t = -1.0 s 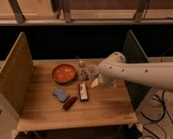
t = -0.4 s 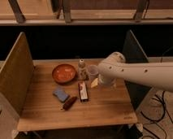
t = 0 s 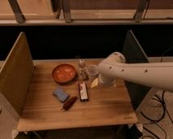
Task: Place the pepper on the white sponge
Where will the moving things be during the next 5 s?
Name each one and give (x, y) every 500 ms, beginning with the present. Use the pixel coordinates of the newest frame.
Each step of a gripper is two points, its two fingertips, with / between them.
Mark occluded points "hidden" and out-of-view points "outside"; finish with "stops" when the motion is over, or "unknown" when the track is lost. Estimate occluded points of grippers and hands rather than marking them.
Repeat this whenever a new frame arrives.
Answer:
dark red pepper: (69, 103) (69, 103) (69, 103) (69, 103) (69, 103) (69, 103) (69, 103) (69, 103) (69, 104) (68, 104) (67, 106)
robot's right gripper: (93, 87)/(112, 87) (93, 87)/(112, 87) (93, 87)/(112, 87) (76, 88)/(94, 83) (68, 93)/(86, 87) (68, 94)/(86, 88) (61, 105)/(79, 99) (61, 110)/(78, 103) (59, 107)/(75, 100) (62, 104)/(77, 98) (66, 102)/(71, 100)

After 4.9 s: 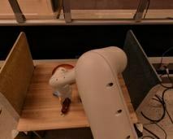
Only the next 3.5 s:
dark red pepper: (66, 106) (71, 105) (71, 94) (62, 90) (61, 93) stops
robot's right gripper: (65, 103)/(72, 100) (68, 100)/(69, 99) (66, 89)/(67, 88) (56, 85)/(57, 85) (55, 90)/(56, 89) (55, 89)/(56, 88) (52, 91)/(59, 85) (48, 94)/(62, 83)

